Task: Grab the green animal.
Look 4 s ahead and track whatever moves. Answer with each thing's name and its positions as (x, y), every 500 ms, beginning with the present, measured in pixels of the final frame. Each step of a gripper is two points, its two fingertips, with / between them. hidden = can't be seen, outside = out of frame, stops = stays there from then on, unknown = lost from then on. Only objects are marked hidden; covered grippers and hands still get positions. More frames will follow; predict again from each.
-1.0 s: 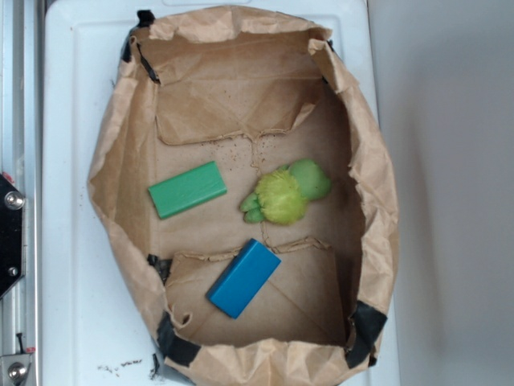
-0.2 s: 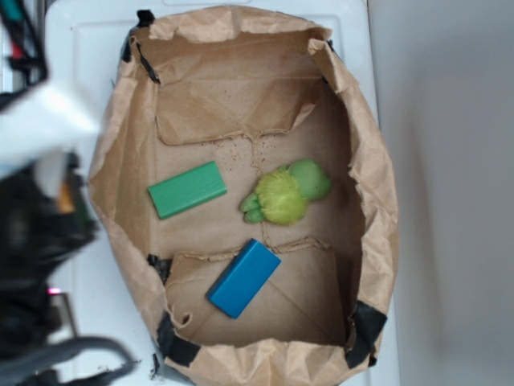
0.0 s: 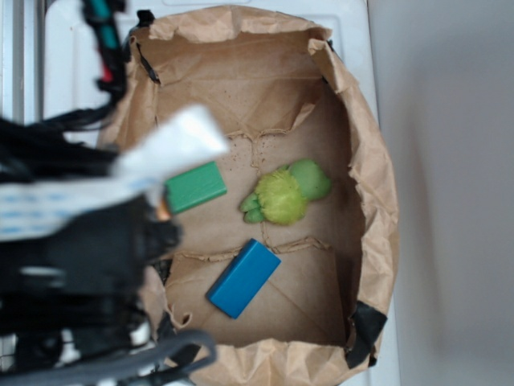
green plush animal: (286, 191) (286, 191) hidden hidden (286, 191) (286, 191) (284, 187) (269, 187) (230, 193)
black robot gripper: (108, 193)/(104, 294) (199, 181)/(197, 275) (259, 151)/(259, 240) (281, 150)/(285, 231) (296, 150)/(304, 220) (297, 155)/(303, 207) (299, 165)/(304, 195) (285, 164)/(290, 197) (251, 166)/(256, 206)

